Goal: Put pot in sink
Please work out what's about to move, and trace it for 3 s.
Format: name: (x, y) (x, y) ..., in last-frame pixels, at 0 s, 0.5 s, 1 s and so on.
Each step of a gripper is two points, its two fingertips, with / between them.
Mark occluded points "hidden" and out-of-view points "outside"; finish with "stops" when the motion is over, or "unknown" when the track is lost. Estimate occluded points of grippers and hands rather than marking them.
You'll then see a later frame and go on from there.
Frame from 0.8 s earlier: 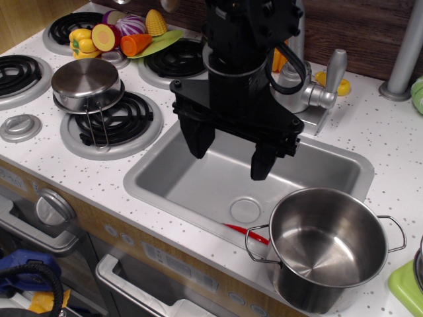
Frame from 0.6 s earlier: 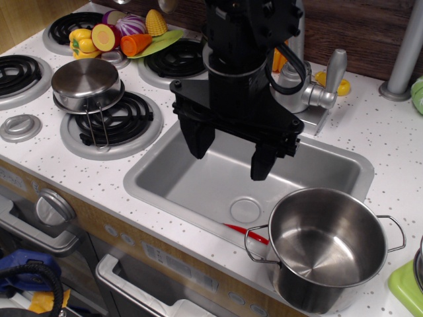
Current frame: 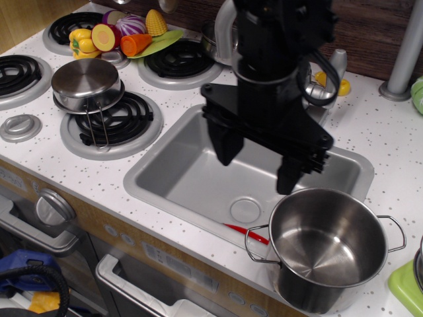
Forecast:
large steel pot with two handles: (327, 249) (327, 246) (329, 234) (332, 221) (305, 205) (271, 188) (237, 170)
black robot gripper: (225, 165)/(284, 193) (248, 197)/(298, 224) (262, 200)/(294, 215) (277, 203)/(289, 206) (264, 185)/(270, 187) (243, 162)/(247, 165) (223, 138)/(225, 143)

